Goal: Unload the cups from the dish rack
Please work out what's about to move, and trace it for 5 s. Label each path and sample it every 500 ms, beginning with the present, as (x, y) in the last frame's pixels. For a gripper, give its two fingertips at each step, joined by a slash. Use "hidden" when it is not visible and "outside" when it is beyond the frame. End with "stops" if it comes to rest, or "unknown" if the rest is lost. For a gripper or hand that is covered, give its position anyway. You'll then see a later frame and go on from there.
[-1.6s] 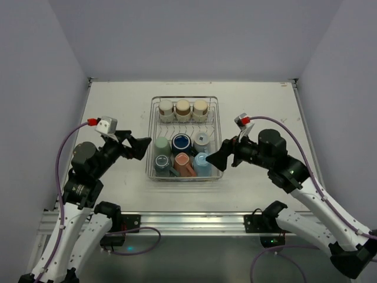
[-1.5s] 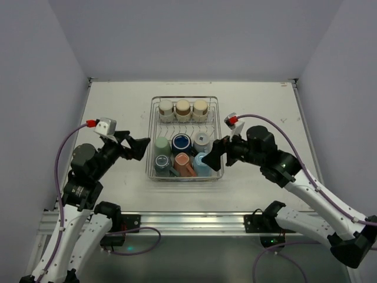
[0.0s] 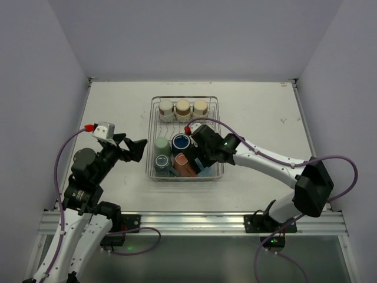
light blue mug: (202, 165) (203, 165) (203, 159) (191, 143) (170, 140) (155, 130) (143, 112) hidden (106, 114) (105, 115) hidden
robot's left gripper: (127, 134)/(146, 140) (127, 134)/(147, 140) (132, 135)/(151, 141) (154, 136)/(162, 144) (161, 141)/(164, 148) (161, 142)/(161, 143) (143, 101)/(144, 100) (119, 104)/(120, 103) (111, 114)/(113, 113) (101, 112)/(118, 106) (108, 106)/(126, 97)
robot's right gripper: (194, 168)/(211, 156) (196, 166)/(210, 157) (200, 159)/(216, 151) (191, 143)/(205, 135) (170, 145)/(178, 137) (167, 147)/(173, 140) (186, 142)/(196, 136) (195, 151)/(209, 143) (195, 154)/(209, 146) (190, 163)/(204, 153) (180, 166)/(196, 155)

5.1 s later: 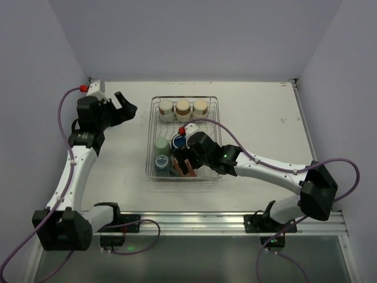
salmon orange mug: (184, 165) (184, 165) (186, 151) (179, 142) (165, 142) (155, 130) (130, 111) (124, 115) (123, 119) stops
robot's left gripper: (118, 114)/(136, 108) (131, 132)/(146, 131) (139, 134)/(151, 137) (152, 137)/(157, 141) (159, 141)/(160, 145) (160, 138)/(160, 138) (132, 94)/(134, 94) (132, 116)/(134, 116) (132, 121)/(136, 121) (124, 111)/(142, 109) (141, 139)/(159, 142)
robot's right gripper: (179, 165)/(196, 154) (175, 166)/(189, 157) (183, 156)/(195, 149) (178, 140)/(189, 133) (167, 138)/(173, 134) (167, 140)/(171, 138) (191, 139)/(198, 135) (192, 149)/(205, 143) (183, 158)/(197, 148) (179, 161)/(194, 150) (187, 160)/(202, 148)

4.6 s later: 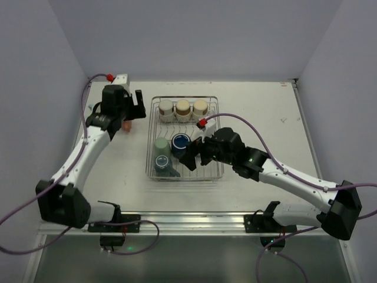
grey-teal mug: (164, 166) (164, 166) (164, 166) (164, 166) (164, 166) (167, 163) (174, 156) (187, 152) (196, 149) (202, 153) (228, 117)
robot's left gripper: (126, 111)/(145, 109) (141, 141)/(159, 143) (154, 157)/(175, 161) (151, 161)/(171, 164) (156, 162)/(172, 164) (157, 161)/(174, 163) (161, 150)/(177, 152) (177, 145)/(188, 153) (188, 140)/(195, 152) (187, 137)/(192, 155) (161, 127)/(180, 137)
robot's right gripper: (180, 159)/(195, 148) (188, 160)/(203, 148) (190, 161)/(206, 150) (192, 163)/(207, 152) (191, 166)/(207, 155) (191, 167)/(206, 156) (187, 161)/(199, 156) (196, 153)/(202, 154) (198, 153)/(196, 150) (202, 157)/(201, 155) (217, 117)/(219, 117)

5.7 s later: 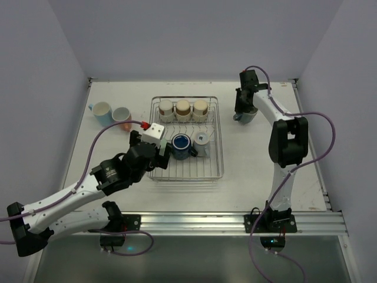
pale green cup: (162, 148) (162, 149) (163, 150) (163, 150) (163, 151) (164, 152) hidden (180, 134) (201, 124) (241, 101) (273, 111)
robot's left gripper: (146, 143)/(168, 152) (150, 141)/(172, 147) (155, 138)/(175, 143) (156, 139)/(173, 142) (159, 139)/(171, 141) (157, 141)/(170, 143) (152, 127)/(166, 128) (169, 125)/(179, 128) (170, 127)/(184, 133) (151, 141)/(170, 149) (149, 148)/(168, 157)
robot's right gripper: (238, 111)/(240, 112) (230, 110)/(243, 111) (234, 98)/(251, 101) (231, 105)/(246, 109) (229, 104)/(243, 107) (226, 105)/(240, 108) (207, 130)/(215, 128) (190, 147)/(191, 144) (189, 136)/(189, 136) (248, 92)/(249, 92) (266, 114)/(267, 114)

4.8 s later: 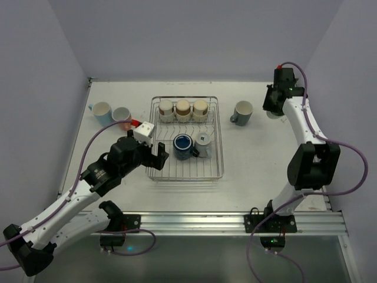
pale green cup: (274, 108) (268, 117) (264, 118) stops
dark blue mug: (184, 147) (184, 147) (184, 147) (184, 147) (184, 147) (186, 146) (183, 146) (179, 141) (185, 138) (191, 139) (196, 142)
robot's left gripper: (149, 146)/(168, 154) (150, 148)/(169, 157) (155, 148)/(173, 158) (168, 144)/(187, 152) (175, 139)/(192, 149) (180, 137)/(195, 146) (174, 140)/(189, 148) (168, 136)/(184, 143) (174, 131)/(186, 142) (180, 132)/(189, 146) (175, 135)/(186, 151)
robot's right gripper: (266, 109)/(268, 109) (261, 117)/(262, 117) (256, 117)/(266, 120) (255, 114)/(271, 123) (252, 112)/(268, 120) (250, 111)/(265, 119) (238, 112)/(253, 117) (206, 134)/(214, 136) (199, 134)/(202, 139) (195, 138)/(192, 139) (195, 140)/(194, 140)

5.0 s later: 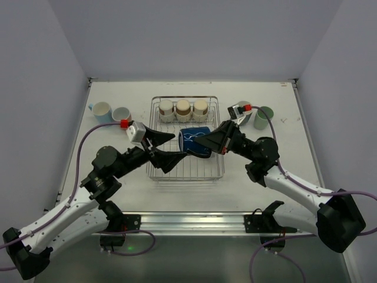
dark blue mug: (196, 142) (219, 123) (246, 131) (243, 138) stops
pale grey mug: hidden (207, 143) (207, 143) (207, 143) (207, 143) (207, 143) (202, 142) (195, 140) (193, 139) (204, 137) hidden
robot's left gripper: (175, 135)/(186, 151) (149, 131)/(168, 142) (146, 139)/(167, 148) (163, 143)/(182, 152) (193, 132)/(210, 142) (201, 132)/(217, 141) (199, 134)/(211, 141) (183, 122)/(195, 128) (184, 129)/(193, 136) (166, 126)/(181, 135) (146, 142)/(167, 149)
robot's right gripper: (195, 140)/(194, 140) (212, 119)/(213, 119) (238, 133)/(239, 133) (234, 134)/(240, 135) (231, 128)/(246, 131) (236, 120)/(251, 124) (229, 122)/(243, 124) (210, 131)/(217, 135) (196, 134)/(194, 136) (198, 131)/(198, 132) (256, 109)/(259, 110)

